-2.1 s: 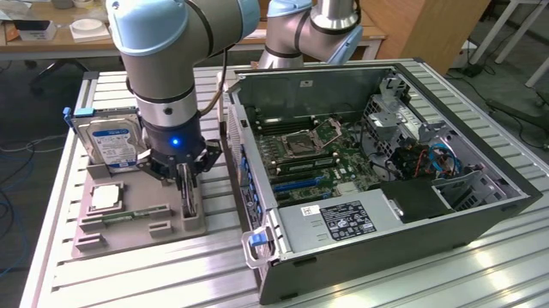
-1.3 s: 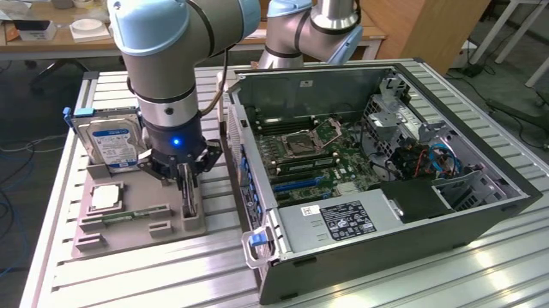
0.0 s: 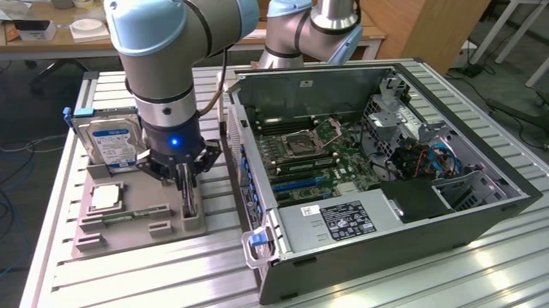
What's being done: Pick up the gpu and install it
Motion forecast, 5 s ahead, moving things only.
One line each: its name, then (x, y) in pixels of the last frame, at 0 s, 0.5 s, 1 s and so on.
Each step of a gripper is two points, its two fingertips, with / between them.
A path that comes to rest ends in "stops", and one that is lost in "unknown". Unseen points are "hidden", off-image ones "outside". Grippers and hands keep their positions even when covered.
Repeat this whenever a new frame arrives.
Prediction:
graphics card: (188, 190) (188, 190) (188, 190) (188, 190) (188, 189) (187, 187) (186, 182) (185, 179) stops
gripper: (194, 185)/(180, 188) (192, 186)/(182, 187) (191, 186)/(182, 187) (191, 186)/(182, 187) (191, 186)/(182, 187) (191, 184)/(182, 186) (190, 178)/(180, 180) (190, 175)/(180, 177) stops

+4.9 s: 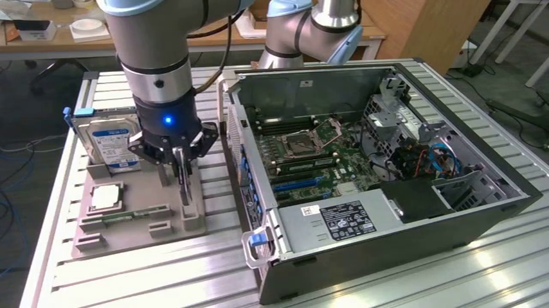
graphics card: (184, 177) (182, 174) (181, 167) (181, 165) (181, 165) (181, 165) (181, 164) (181, 163) (179, 154) (178, 147) (177, 141)
gripper: (188, 172)/(178, 174) (188, 170)/(178, 172) (187, 164)/(176, 166) (186, 160)/(176, 162) (186, 160)/(176, 162) (186, 160)/(176, 162) (186, 160)/(176, 162) (186, 159)/(175, 161) (184, 151)/(174, 153) (183, 145)/(172, 146) (182, 139)/(171, 141)

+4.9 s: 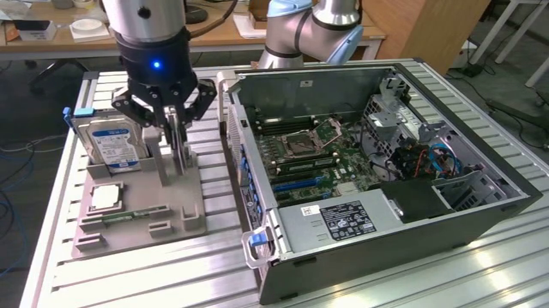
graphics card: (177, 142) (176, 138) (175, 132) (174, 125) (172, 116) (171, 110) (171, 106) (170, 102) (170, 101) (176, 100) (186, 99)
gripper: (183, 140)/(171, 142) (182, 136)/(171, 138) (181, 131)/(170, 133) (180, 124)/(168, 126) (179, 117)/(167, 119) (177, 108)/(165, 109) (177, 107)/(165, 108) (177, 105)/(164, 106) (177, 104)/(164, 105) (182, 103)/(169, 105) (192, 103)/(179, 104)

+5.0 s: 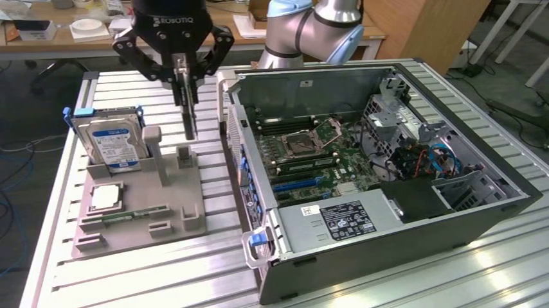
graphics card: (186, 99) (197, 98) (208, 98) (218, 97) (229, 96) (240, 95) (251, 95) (262, 94) (271, 94) (281, 93) (290, 92)
gripper: (192, 103)/(179, 104) (202, 102)/(190, 103) (212, 101)/(200, 103) (222, 101)/(210, 102) (232, 100)/(220, 101) (242, 99)/(230, 100) (251, 98)/(240, 100) (262, 98)/(251, 99) (272, 97)/(261, 98) (281, 96)/(270, 98) (290, 96)/(279, 97)

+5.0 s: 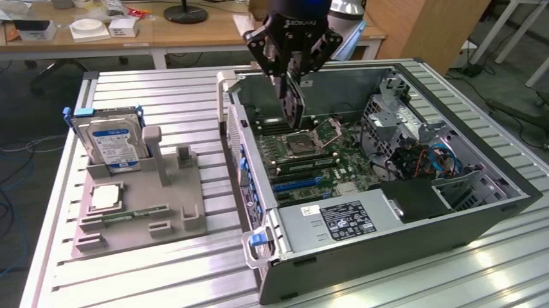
graphics card: (290, 92) (299, 92) (308, 91) (317, 91) (325, 90) (331, 89) (336, 89) (340, 89) (345, 89) (349, 89) (353, 88)
gripper: (290, 96)/(279, 97) (299, 95)/(288, 96) (307, 94)/(297, 96) (316, 94)/(306, 95) (324, 93)/(314, 94) (330, 93)/(320, 94) (334, 93)/(324, 94) (339, 93)/(329, 94) (344, 93)/(334, 94) (349, 93)/(340, 94) (354, 93)/(345, 94)

